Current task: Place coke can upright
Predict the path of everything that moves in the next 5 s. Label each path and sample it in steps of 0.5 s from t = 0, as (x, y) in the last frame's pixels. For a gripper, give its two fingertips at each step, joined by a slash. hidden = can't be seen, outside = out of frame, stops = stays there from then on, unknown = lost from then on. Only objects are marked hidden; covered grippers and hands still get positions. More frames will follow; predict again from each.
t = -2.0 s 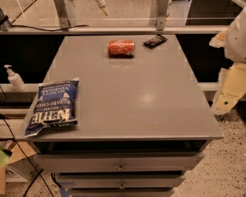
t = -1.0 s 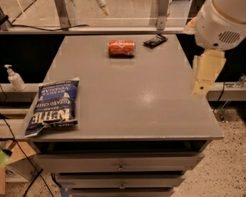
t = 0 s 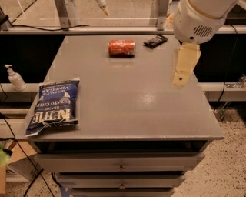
robot gripper: (178, 86)/(164, 26) (156, 78)/(145, 21) (143, 71)/(134, 18) (135, 69)/(128, 18) (127, 69)/(124, 22) (123, 66)/(121, 23) (123, 60)/(123, 22) (121, 65)/(121, 30) (120, 68)/(120, 36) (119, 71)/(119, 40) (118, 72)/(119, 42)

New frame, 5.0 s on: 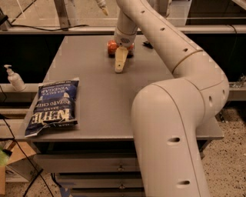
red coke can: (121, 48) (120, 52) (121, 52) (128, 54) (131, 55) (133, 55) (137, 55) (143, 55) (146, 53) (149, 52) (153, 52)
robot gripper: (118, 72)/(119, 42) (117, 69)/(118, 46) (116, 62)/(118, 48) (123, 64)/(124, 50) (126, 65)/(127, 50) (127, 66)/(128, 51) (130, 65)/(130, 50) (134, 63)/(134, 49) (137, 62)/(137, 47) (140, 61)/(139, 46) (143, 59)/(143, 44)

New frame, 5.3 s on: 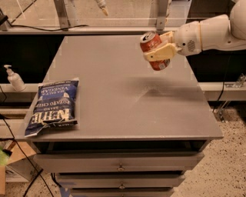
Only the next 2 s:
red coke can: (155, 51) (158, 54) (160, 56) (161, 58) (163, 60)
robot gripper: (145, 57)/(145, 43) (149, 60)/(148, 45) (151, 61)/(150, 47) (153, 63)/(152, 49) (154, 64)/(154, 52)

